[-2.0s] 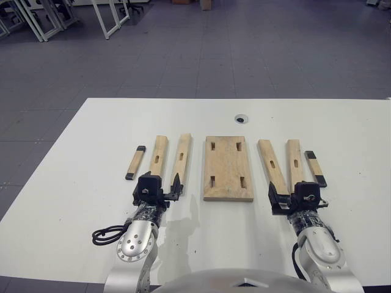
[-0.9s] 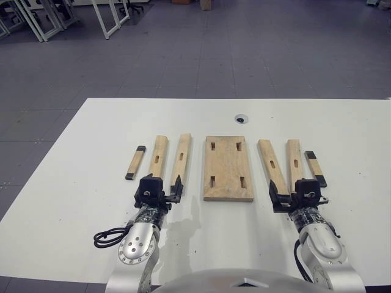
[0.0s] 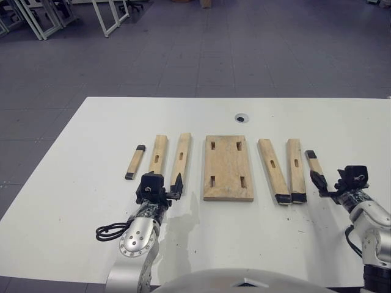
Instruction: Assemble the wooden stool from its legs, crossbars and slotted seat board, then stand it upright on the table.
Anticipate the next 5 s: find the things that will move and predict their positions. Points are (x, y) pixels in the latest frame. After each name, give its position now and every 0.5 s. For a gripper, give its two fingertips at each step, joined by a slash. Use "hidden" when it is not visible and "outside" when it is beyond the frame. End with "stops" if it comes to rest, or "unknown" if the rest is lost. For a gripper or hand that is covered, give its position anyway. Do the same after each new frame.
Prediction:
short wooden crossbar with black ends: (316, 168) (316, 168) (306, 154) (288, 117) (233, 121) (218, 122) (220, 122) (151, 118) (136, 126) (144, 138) (147, 139)
left gripper: (152, 171)/(180, 173) (150, 170)/(178, 172) (164, 148)/(187, 149) (199, 95)/(208, 92) (221, 95)/(232, 98) (218, 104)/(229, 104) (222, 114)/(227, 114) (152, 112)/(157, 110) (135, 120)/(140, 119) (144, 133)/(148, 132) (146, 135)/(151, 133)
right gripper: (311, 170)/(339, 169) (304, 172)/(326, 170) (299, 157)/(313, 156) (285, 123)/(296, 119) (230, 126)/(240, 120) (217, 131)/(227, 125) (217, 130)/(227, 124) (230, 130)/(244, 123) (236, 133)/(252, 126) stops

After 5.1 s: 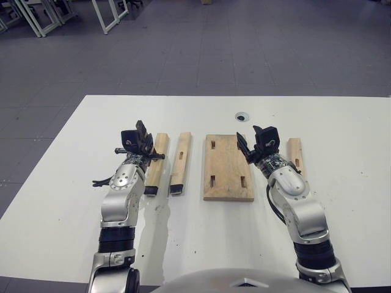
short wooden crossbar with black ends: (147, 139) (145, 131) (148, 137) (151, 138) (153, 138) (154, 140) (156, 144) (158, 146) stops
slotted wooden leg with black tip: (157, 164) (157, 164) (158, 164) (159, 164) (161, 164) (160, 164) (162, 165) (166, 167) (166, 167) (166, 168) (167, 170)
left gripper: (147, 134)/(151, 133) (145, 124)/(150, 123) (147, 132)/(152, 130) (150, 132)/(154, 131) (152, 132)/(156, 131) (153, 134)/(157, 133) (154, 138)/(159, 136) (146, 130)/(159, 128) (128, 100)/(155, 98) (133, 94)/(159, 92) (138, 115)/(164, 114)

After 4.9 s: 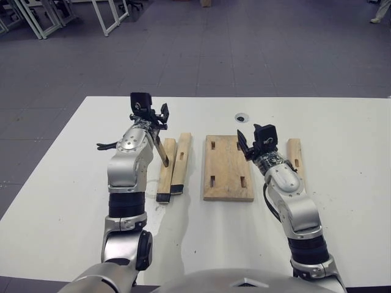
short wooden crossbar with black ends: (159, 148) (159, 148) (159, 148) (153, 135) (154, 70) (208, 8) (214, 37) (235, 76) (259, 84) (286, 62) (267, 79)
slotted wooden leg with black tip: (167, 170) (167, 170) (167, 170) (163, 159) (177, 101) (238, 48) (252, 63) (264, 110) (286, 114) (302, 87) (289, 101)
slotted wooden seat board: (227, 168) (227, 168) (227, 168) (227, 168) (227, 168) (227, 168) (227, 168) (227, 168) (227, 168) (227, 168) (210, 193)
left gripper: (141, 104)/(166, 103) (128, 158)/(159, 157) (147, 203)/(174, 204) (153, 178)/(166, 178) (165, 130)/(179, 129) (216, 92)/(225, 91) (221, 119)/(228, 119) (218, 149)/(225, 151) (189, 121)/(199, 121) (206, 159)/(211, 180) (187, 179)/(186, 208)
right gripper: (238, 129)/(254, 124) (244, 134)/(261, 129) (244, 138)/(261, 133) (248, 135)/(266, 130) (267, 117)/(284, 112) (250, 74)/(259, 62) (243, 85)/(248, 76) (248, 125)/(247, 119) (268, 129)/(268, 123) (282, 100)/(279, 94) (271, 114)/(266, 112)

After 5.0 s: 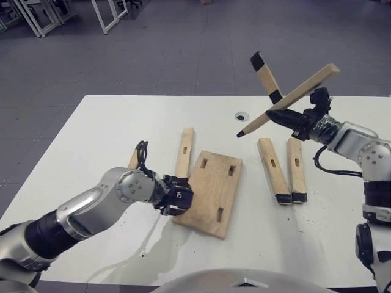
short wooden crossbar with black ends: (267, 79) (252, 126) (246, 144) (237, 140) (229, 136) (223, 129) (220, 132) (220, 132) (219, 133) stops
slotted wooden leg with black tip: (289, 101) (284, 145) (274, 161) (265, 152) (257, 145) (253, 132) (250, 135) (250, 135) (249, 136) stops
slotted wooden seat board: (210, 193) (206, 208) (206, 208) (209, 199) (210, 192) (213, 189) (212, 190) (212, 190) (210, 192) stops
left gripper: (187, 179)/(186, 208) (180, 186)/(182, 208) (181, 186)/(184, 206) (185, 180)/(190, 203) (191, 175)/(199, 200) (219, 173)/(231, 193) (216, 173)/(228, 193) (211, 168)/(225, 185) (213, 168)/(227, 184) (192, 169)/(208, 184) (173, 176)/(189, 191)
right gripper: (271, 114)/(266, 112) (267, 157)/(260, 162) (263, 168)/(255, 175) (256, 158)/(247, 167) (249, 150)/(240, 161) (247, 140)/(239, 151) (254, 134)/(247, 155) (271, 44)/(270, 37) (247, 56)/(263, 56) (281, 100)/(303, 102) (293, 151)/(315, 152)

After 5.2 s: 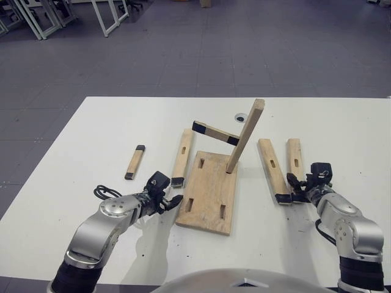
short wooden crossbar with black ends: (216, 133) (212, 134) (208, 135) (208, 135) (208, 135) (208, 135) (208, 135) (208, 135) (206, 133) (205, 131) (208, 133)
slotted wooden leg with black tip: (246, 136) (239, 130) (235, 125) (234, 124) (234, 124) (234, 124) (234, 124) (234, 124) (233, 123) (230, 121) (233, 123)
slotted wooden leg with black tip: (296, 170) (304, 159) (293, 118) (247, 86) (207, 118) (187, 131) (171, 143) (172, 144) (177, 140) (177, 137) (179, 138)
slotted wooden seat board: (209, 192) (219, 191) (227, 190) (228, 189) (228, 189) (228, 189) (228, 189) (228, 189) (225, 188) stops
left gripper: (167, 181)/(183, 196) (180, 181)/(197, 196) (203, 163)/(215, 178) (224, 132)/(230, 141) (220, 126)/(229, 131) (200, 135)/(209, 142) (185, 142)/(193, 151) (185, 142)/(191, 152) (187, 139)/(195, 149) (186, 136)/(193, 145) (189, 137)/(196, 147)
right gripper: (288, 173)/(309, 174) (297, 168)/(315, 169) (297, 146)/(313, 142) (271, 136)/(281, 123) (247, 158)/(253, 142) (249, 165)/(255, 151) (250, 172)/(257, 159) (247, 178)/(254, 164) (246, 181)/(252, 165) (243, 183)/(250, 167) (221, 155)/(229, 146)

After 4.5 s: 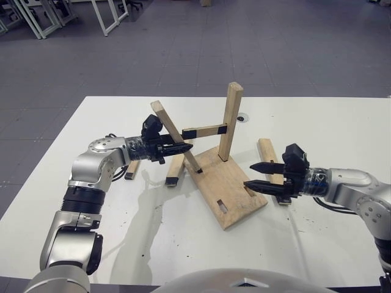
short wooden crossbar with black ends: (205, 131) (208, 133) (211, 135) (221, 138) (214, 137) (217, 142) (232, 153) stops
slotted wooden leg with black tip: (230, 121) (233, 123) (236, 125) (248, 125) (241, 125) (245, 133) (264, 146) (267, 146) stops
slotted wooden leg with black tip: (177, 137) (179, 138) (182, 138) (194, 138) (187, 136) (188, 139) (202, 146) (205, 145) stops
slotted wooden seat board: (224, 186) (224, 188) (225, 189) (235, 189) (226, 188) (224, 195) (233, 207) stops
left gripper: (186, 136)/(193, 145) (189, 137)/(196, 147) (192, 139)/(198, 149) (203, 139)/(210, 149) (195, 137)/(202, 148) (198, 141)/(202, 153) (211, 149)/(213, 165) (194, 116)/(201, 134) (181, 42)/(198, 52) (207, 3)/(232, 3) (229, 16)/(255, 14)
right gripper: (243, 183)/(250, 167) (221, 155)/(229, 146) (200, 127)/(208, 124) (220, 111)/(226, 109) (235, 120)/(242, 117) (244, 160)/(249, 154) (245, 204)/(246, 197) (231, 208)/(232, 202) stops

